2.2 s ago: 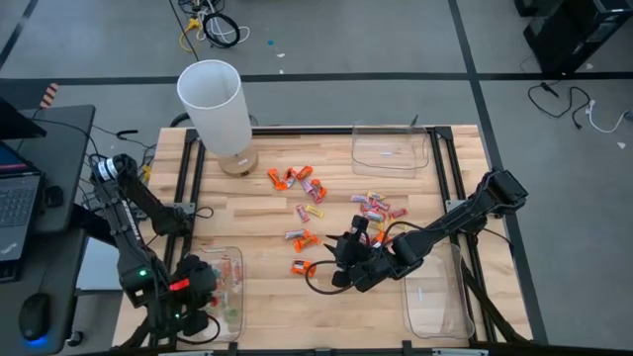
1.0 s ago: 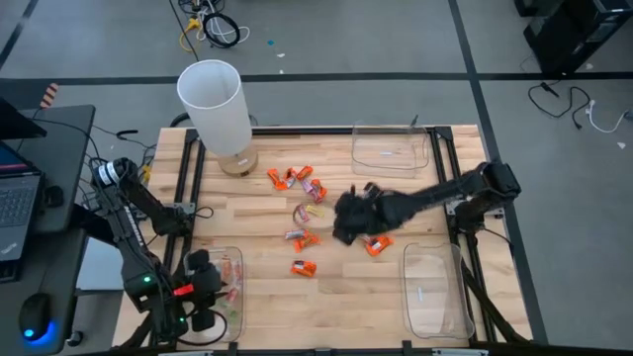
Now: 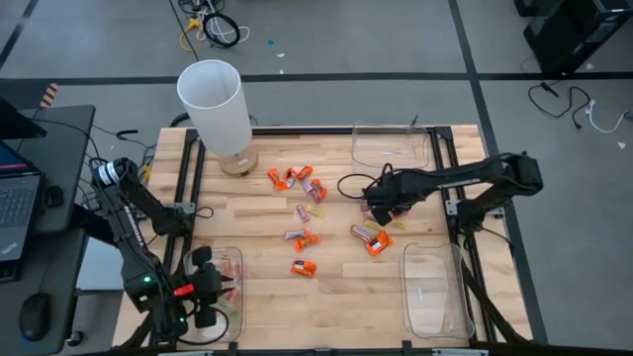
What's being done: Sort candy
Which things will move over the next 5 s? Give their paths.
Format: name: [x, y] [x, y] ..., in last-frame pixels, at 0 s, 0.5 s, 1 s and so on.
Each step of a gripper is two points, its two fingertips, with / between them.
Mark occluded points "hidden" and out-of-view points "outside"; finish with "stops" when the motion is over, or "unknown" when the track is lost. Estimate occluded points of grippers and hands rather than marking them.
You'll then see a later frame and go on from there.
robot's left gripper: [233, 280]/[233, 288] [235, 277]/[236, 285] [249, 255]/[252, 262] [257, 239]/[260, 247] [263, 219]/[265, 226] [256, 203]/[259, 209] [265, 210]/[267, 216] [299, 221]/[298, 228] [308, 213]/[307, 220] [295, 205]/[295, 212] [286, 202]/[286, 209]
robot's right gripper: [397, 206]/[401, 203] [382, 209]/[387, 206] [352, 200]/[356, 196] [331, 211]/[333, 206] [330, 204]/[332, 198] [329, 202]/[332, 197] [338, 206]/[341, 201] [348, 209]/[350, 204] [345, 214]/[346, 208] [332, 208]/[333, 202] [317, 205]/[319, 199]

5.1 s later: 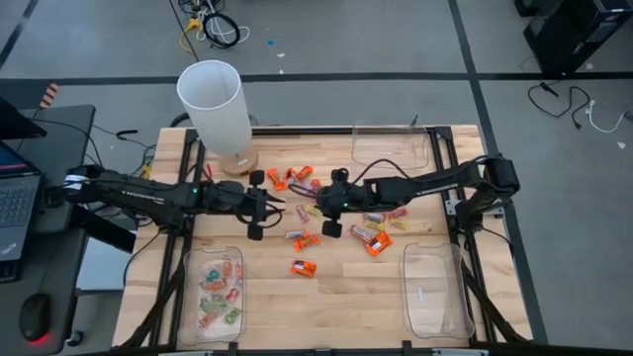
robot's left gripper: [285, 202]/[285, 209] [275, 193]/[276, 200] [273, 196]/[273, 203] [273, 205]/[273, 212] stops
robot's right gripper: [314, 208]/[315, 202] [304, 227]/[305, 221] [304, 237]/[306, 229] [301, 240]/[304, 230] [301, 238]/[304, 230] [301, 237]/[303, 230] [301, 237]/[304, 227] [300, 238]/[303, 226] [300, 234]/[303, 223] [302, 234]/[304, 227] [304, 231]/[304, 231]

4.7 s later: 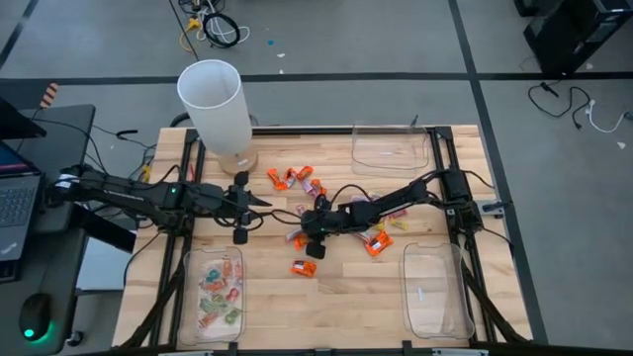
pink candy roll: [295, 233] [298, 224] hidden hidden [376, 142] [374, 142] [371, 144] [376, 154] [377, 162] stops
robot's right gripper: [303, 232]/[303, 230] [308, 223]/[308, 223] [344, 182]/[344, 182] [379, 150]/[379, 150] [389, 143]/[389, 143] [378, 145]/[378, 145] [380, 152]/[380, 152] [384, 157]/[384, 157] [385, 157]/[387, 156] [384, 152]/[386, 149] [371, 154]/[373, 150]

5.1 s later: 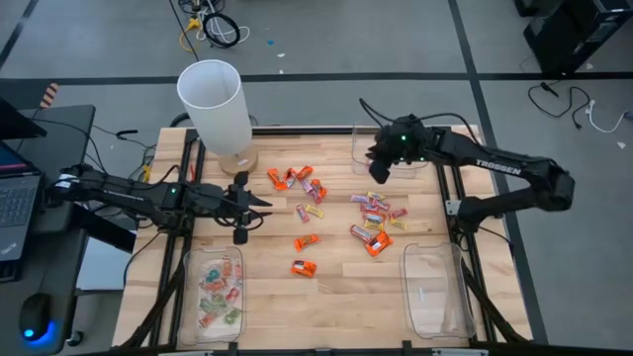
pink candy roll: [361, 233] [361, 233] [361, 233] hidden hidden hidden hidden [318, 259] [315, 257] stops
robot's left gripper: [272, 206]/[272, 213] [272, 206]/[273, 213] [272, 206]/[272, 213] [272, 206]/[272, 213] [273, 207]/[273, 214] [274, 209]/[274, 216] [276, 215]/[275, 223] [280, 235]/[277, 243] [294, 240]/[291, 248] [303, 244]/[300, 252] [306, 245]/[303, 252]
robot's right gripper: [365, 156]/[368, 152] [348, 172]/[350, 167] [357, 212]/[358, 207] [364, 235]/[366, 229] [366, 243]/[370, 235] [366, 244]/[368, 239] [359, 246]/[359, 246] [325, 263]/[325, 263] [324, 262]/[324, 262] stops

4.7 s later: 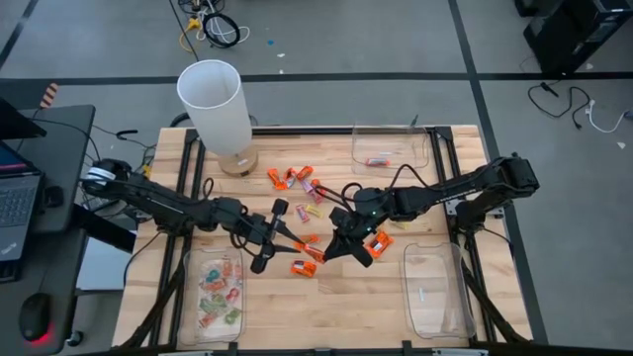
pink candy roll: [315, 253] [315, 253] [332, 231] [352, 204] [375, 169] [397, 141] [398, 142] [397, 157] [397, 166] hidden hidden
robot's left gripper: [303, 244]/[301, 252] [307, 242]/[304, 250] [307, 238]/[305, 246] [298, 234]/[296, 242] [290, 232]/[288, 240] [290, 232]/[288, 240] [292, 225]/[290, 233] [292, 225]/[290, 233] [291, 225]/[290, 233] [291, 218]/[291, 226] [290, 219]/[290, 227]
robot's right gripper: [323, 259]/[323, 259] [323, 258]/[323, 258] [322, 258]/[322, 258] [343, 246]/[343, 246] [378, 177]/[378, 177] [399, 151]/[399, 151] [401, 152]/[401, 152] [401, 154]/[402, 153] [400, 152]/[401, 151] [380, 146]/[381, 145] [360, 206]/[360, 205]

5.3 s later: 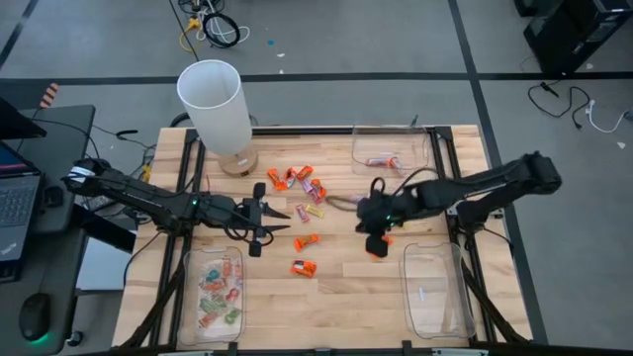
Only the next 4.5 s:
orange wrapped candy: [378, 244] hidden hidden hidden hidden [327, 256] [321, 264] [314, 263] [312, 256] [312, 252]
robot's left gripper: [290, 219]/[290, 226] [290, 219]/[290, 226] [290, 219]/[290, 226] [290, 219]/[290, 226] [290, 219]/[290, 226] [295, 234]/[293, 241] [307, 244]/[304, 252] [306, 247]/[301, 257] [306, 243]/[302, 254] [307, 240]/[304, 249]
robot's right gripper: [357, 231]/[357, 230] [371, 247]/[371, 245] [371, 249]/[372, 243] [372, 251]/[373, 244] [372, 248]/[372, 248] [338, 247]/[338, 247] [319, 270]/[319, 270] [316, 266]/[316, 266] [314, 256]/[314, 256] [314, 254]/[314, 254]

